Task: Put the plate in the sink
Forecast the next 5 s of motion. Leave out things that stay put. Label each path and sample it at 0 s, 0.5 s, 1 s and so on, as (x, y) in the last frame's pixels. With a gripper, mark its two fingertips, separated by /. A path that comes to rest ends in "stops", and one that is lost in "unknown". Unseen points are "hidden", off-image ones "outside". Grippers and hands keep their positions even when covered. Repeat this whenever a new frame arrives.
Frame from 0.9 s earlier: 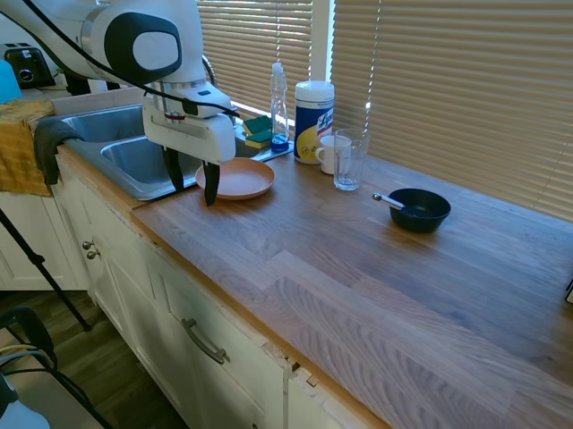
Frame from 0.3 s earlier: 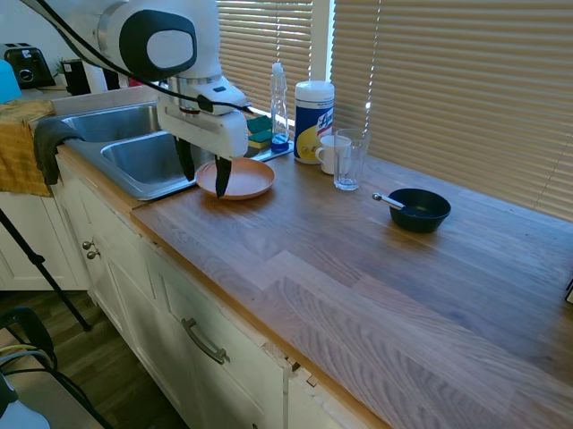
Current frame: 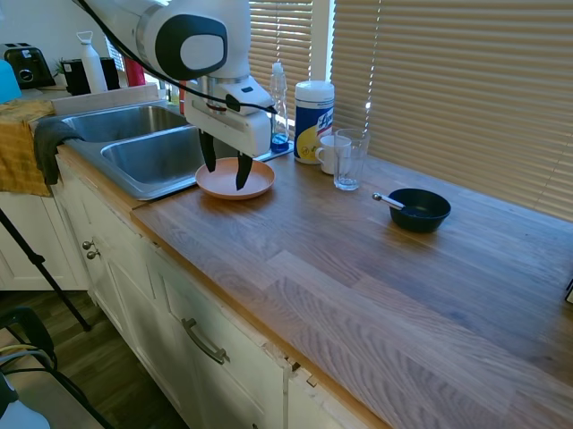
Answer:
orange plate: (235, 179) (235, 179) (235, 179) (234, 179) (234, 178) (229, 174) (226, 173) (216, 153) (178, 127) (164, 142) (176, 176)
gripper: (243, 186)/(217, 171) (264, 193)/(241, 174) (267, 195)/(245, 175) (266, 198)/(243, 178) (261, 197)/(244, 181) (256, 195)/(248, 188) (252, 191)/(252, 190) (247, 165)/(247, 165) (203, 118)/(203, 118) (188, 135)/(188, 135) (198, 170)/(198, 170)

